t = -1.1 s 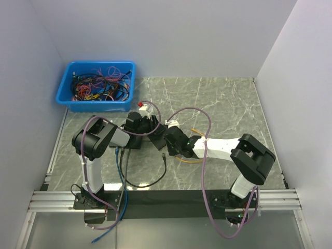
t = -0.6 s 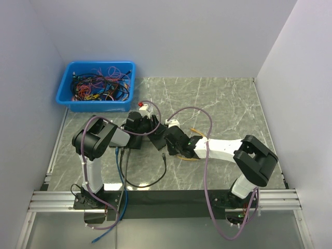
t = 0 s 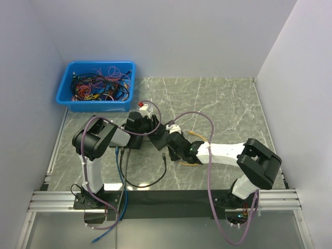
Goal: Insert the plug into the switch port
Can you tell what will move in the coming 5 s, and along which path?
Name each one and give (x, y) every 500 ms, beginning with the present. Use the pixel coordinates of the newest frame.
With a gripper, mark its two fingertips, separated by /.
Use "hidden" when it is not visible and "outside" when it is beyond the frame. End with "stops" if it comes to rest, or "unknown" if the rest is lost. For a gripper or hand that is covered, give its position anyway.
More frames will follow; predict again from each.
orange ethernet cable: (190, 149) (189, 149) (188, 148) (187, 150) (186, 149) (186, 147) (185, 144) (185, 141) (184, 139) stops
small black network switch: (165, 135) (165, 135) (165, 135) (165, 135) (165, 135) (164, 134) (163, 133) (162, 130) (160, 128) stops
robot's left gripper: (161, 127)/(166, 128) (161, 127)/(166, 128) (161, 127)/(166, 128) (162, 126)/(166, 127) (162, 126)/(167, 127) (161, 127)/(166, 128) (159, 127)/(164, 127) (157, 123)/(164, 123) (155, 118)/(163, 117) (151, 113)/(162, 112) (137, 96)/(151, 95)
robot's right gripper: (170, 154)/(172, 154) (169, 152)/(171, 152) (167, 150)/(169, 150) (167, 151)/(168, 151) (167, 150)/(168, 149) (166, 150)/(167, 149) (166, 148)/(167, 147) (165, 145)/(166, 144) (161, 141)/(163, 139) (157, 142)/(165, 137) (164, 140)/(175, 133)

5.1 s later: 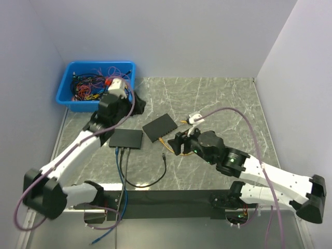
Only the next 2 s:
robot's left gripper: (131, 103)/(145, 102) (117, 124)/(130, 122) (92, 130)/(106, 127) (96, 134)/(113, 128) (104, 135)/(122, 130)
robot's right gripper: (168, 141)/(179, 134) (178, 144)/(189, 137) (182, 147)/(193, 141) (181, 149)/(193, 144) (181, 151)/(192, 146)

